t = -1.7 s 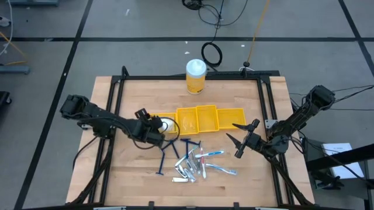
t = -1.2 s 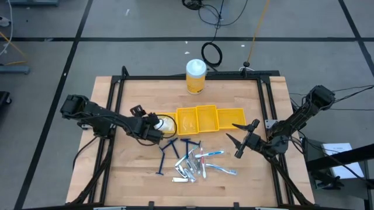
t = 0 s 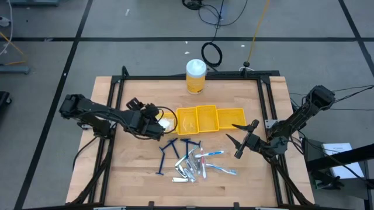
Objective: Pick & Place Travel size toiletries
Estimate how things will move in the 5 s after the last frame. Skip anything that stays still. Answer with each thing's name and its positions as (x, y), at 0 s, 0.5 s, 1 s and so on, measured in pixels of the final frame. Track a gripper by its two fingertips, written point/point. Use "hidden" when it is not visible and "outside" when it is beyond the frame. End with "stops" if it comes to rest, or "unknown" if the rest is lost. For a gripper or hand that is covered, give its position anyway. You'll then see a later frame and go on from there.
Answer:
robot's left gripper: (145, 105)/(152, 112) (161, 117)/(167, 125) (177, 122)/(181, 132) (180, 152)/(181, 162) (182, 167)/(181, 178) (183, 175)/(182, 186) (183, 174)/(182, 184) (181, 179)/(181, 182) (180, 179)/(180, 180) (186, 155)/(186, 156) (190, 119)/(190, 120)

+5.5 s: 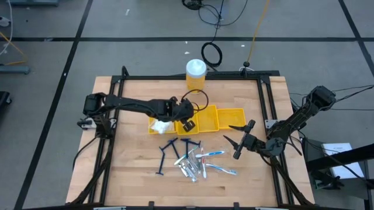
robot's left gripper: (188, 112)/(190, 113) (190, 116)/(191, 117) (190, 118)/(191, 119) (187, 119)/(191, 124) (192, 129)/(194, 138) (190, 159)/(187, 168) (186, 166)/(183, 174) (185, 167)/(183, 174) (183, 173)/(182, 174) (183, 169)/(183, 170) (189, 154)/(188, 155)

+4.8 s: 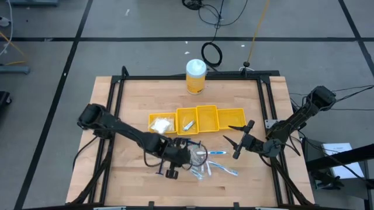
robot's left gripper: (186, 162)/(186, 163) (190, 138)/(190, 139) (188, 122)/(189, 123) (188, 120)/(189, 121) (186, 119)/(187, 120) (186, 118)/(187, 120) (185, 116)/(188, 121) (191, 124)/(192, 131) (193, 149)/(191, 157) (197, 158)/(196, 166) (198, 158)/(195, 165)

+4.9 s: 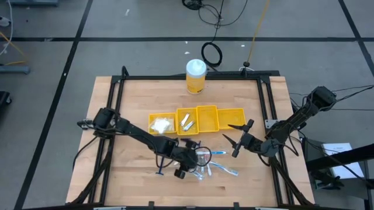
blue and white toothbrush: (212, 153) (212, 153) (211, 151) (210, 151) (207, 148) (205, 146) (203, 147) (202, 148) (199, 150) stops
robot's left gripper: (198, 159)/(195, 166) (199, 150)/(197, 157) (196, 153)/(194, 160) (195, 155)/(193, 162) (194, 158)/(194, 160) (194, 159)/(194, 160) (197, 159)/(197, 159) (197, 161)/(197, 161) (199, 178)/(199, 178) (196, 167)/(196, 167) (195, 161)/(195, 161)
robot's right gripper: (223, 134)/(227, 126) (223, 134)/(227, 126) (223, 134)/(227, 126) (223, 134)/(227, 126) (223, 134)/(227, 126) (223, 134)/(227, 126) (223, 134)/(227, 126) (223, 134)/(227, 126) (218, 144)/(220, 135) stops

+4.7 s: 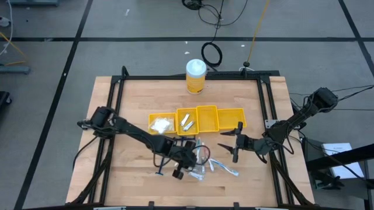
robot's left gripper: (196, 165)/(195, 165) (195, 160)/(195, 161) (193, 160)/(192, 161) (192, 159)/(191, 163) (190, 163)/(189, 168) (191, 155)/(191, 161) (190, 154)/(190, 162) (186, 157)/(186, 164) (187, 160)/(188, 163) (189, 161)/(189, 161) (191, 163)/(191, 164)

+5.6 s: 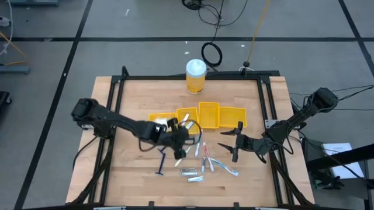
robot's left gripper: (189, 137)/(189, 137) (182, 116)/(182, 116) (185, 120)/(185, 120) (186, 124)/(186, 124) (186, 123)/(188, 125) (185, 116)/(188, 122) (147, 128)/(151, 131) (131, 131)/(134, 132) (138, 130)/(141, 130) (149, 128)/(151, 130) (145, 127)/(147, 128)

